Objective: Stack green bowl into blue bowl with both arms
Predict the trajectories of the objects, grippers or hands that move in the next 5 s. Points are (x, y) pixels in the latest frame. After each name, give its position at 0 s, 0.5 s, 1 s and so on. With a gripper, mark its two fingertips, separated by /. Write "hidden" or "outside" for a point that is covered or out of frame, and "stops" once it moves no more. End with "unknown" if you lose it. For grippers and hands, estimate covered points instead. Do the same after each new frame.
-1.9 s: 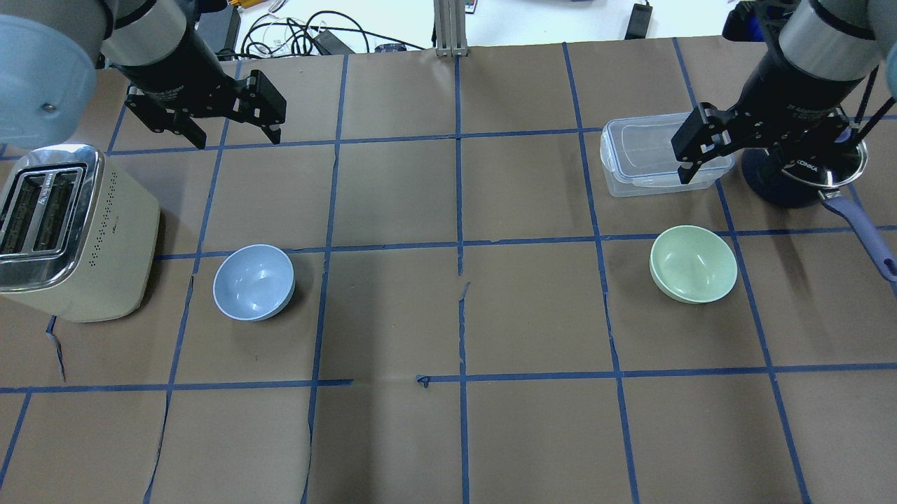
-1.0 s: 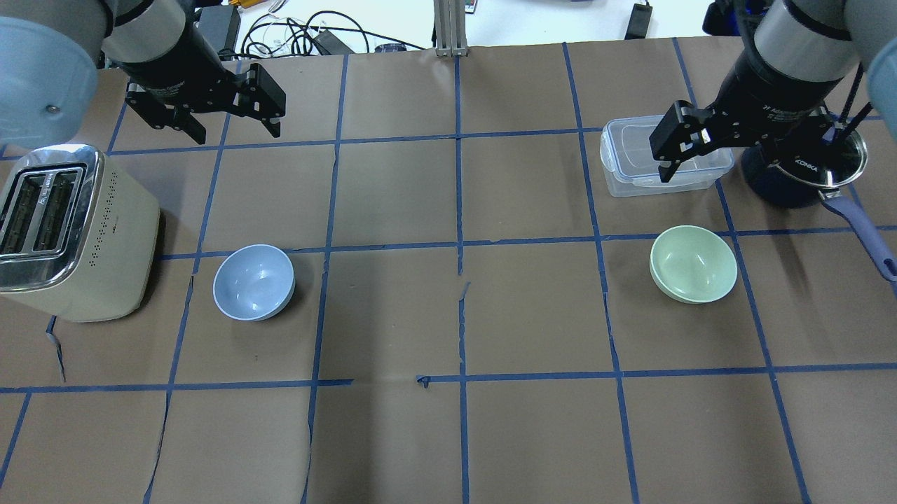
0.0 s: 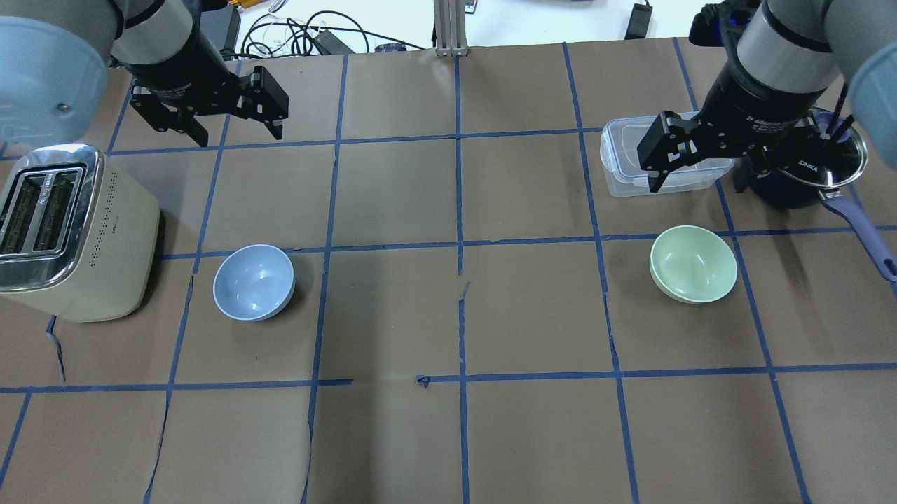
blue bowl: (254, 283) (254, 283) (254, 283) (254, 283) (254, 283) (254, 283) (254, 283) (264, 281) (313, 247) (396, 246) (444, 259)
robot's left gripper: (205, 143)/(275, 137) (206, 144)/(276, 138) (206, 146)/(277, 140) (202, 151)/(272, 146) (172, 213)/(233, 213) (185, 280)/(236, 277) (206, 297)/(246, 295) (231, 292)/(235, 292) (273, 262)/(276, 262) (362, 267)/(365, 266) (414, 285)/(416, 284)
robot's right gripper: (654, 185)/(732, 186) (664, 187)/(743, 186) (663, 187)/(742, 186) (663, 188)/(741, 187) (661, 188)/(739, 187) (683, 191)/(756, 191) (740, 189)/(805, 187) (753, 210)/(811, 208) (732, 240)/(784, 237) (717, 258)/(766, 256) (704, 272)/(750, 271)

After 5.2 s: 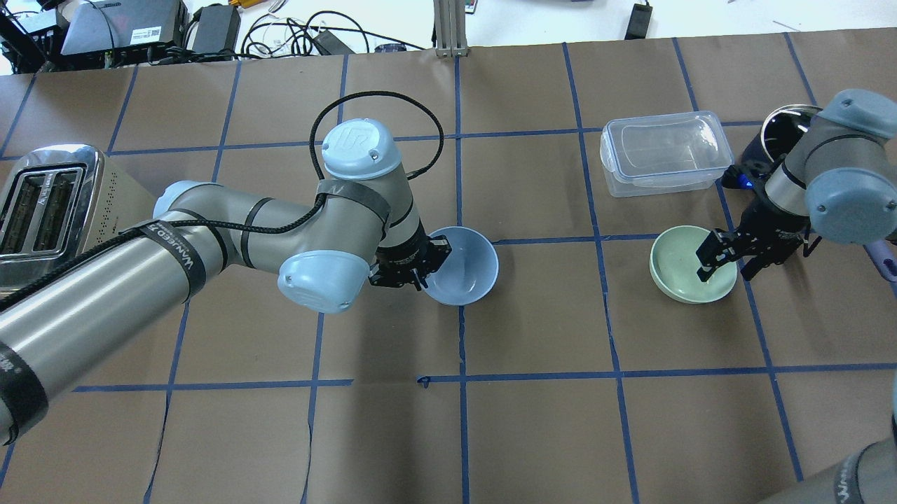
green bowl: (692, 265) (693, 262) (707, 244) (682, 228) (601, 214) (523, 204) (482, 229) (465, 239) (463, 253) (462, 269) (460, 268)
robot's left gripper: (422, 289)/(425, 287) (426, 292)/(429, 291) (429, 290)/(441, 285) (356, 240)/(401, 225) (234, 181)/(299, 174) (200, 143)/(271, 141) (205, 149)/(276, 147) (209, 157)/(278, 156) stops
robot's right gripper: (702, 275)/(745, 274) (715, 280)/(724, 280) (733, 264)/(736, 264) (739, 230)/(742, 230) (648, 211)/(651, 212) (559, 225)/(562, 226) (512, 256)/(515, 257) (500, 262)/(503, 263) (497, 264)/(500, 265) (484, 257)/(507, 267) (489, 218)/(539, 238)

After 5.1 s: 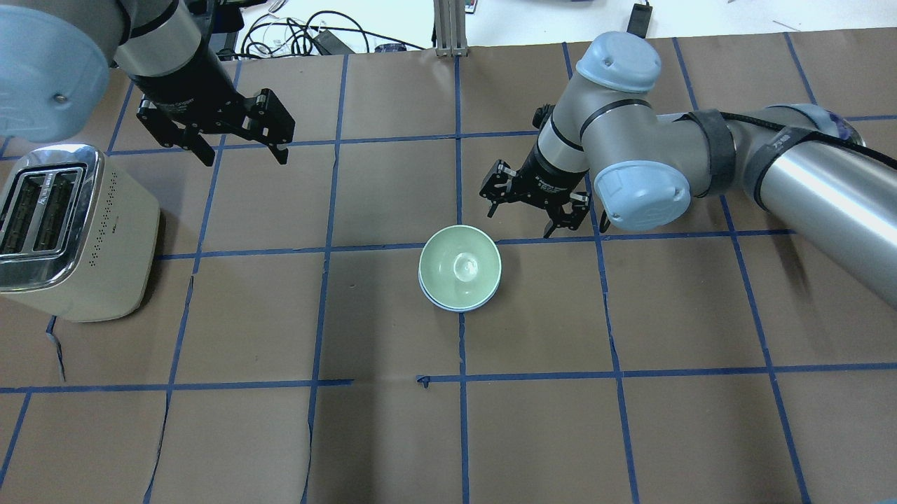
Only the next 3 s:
robot's right gripper: (494, 214)/(545, 233) (564, 174)/(620, 189) (592, 151)/(657, 161) (608, 172)/(681, 178) (614, 183)/(689, 186) (631, 185)/(710, 186) (642, 186)/(722, 185)

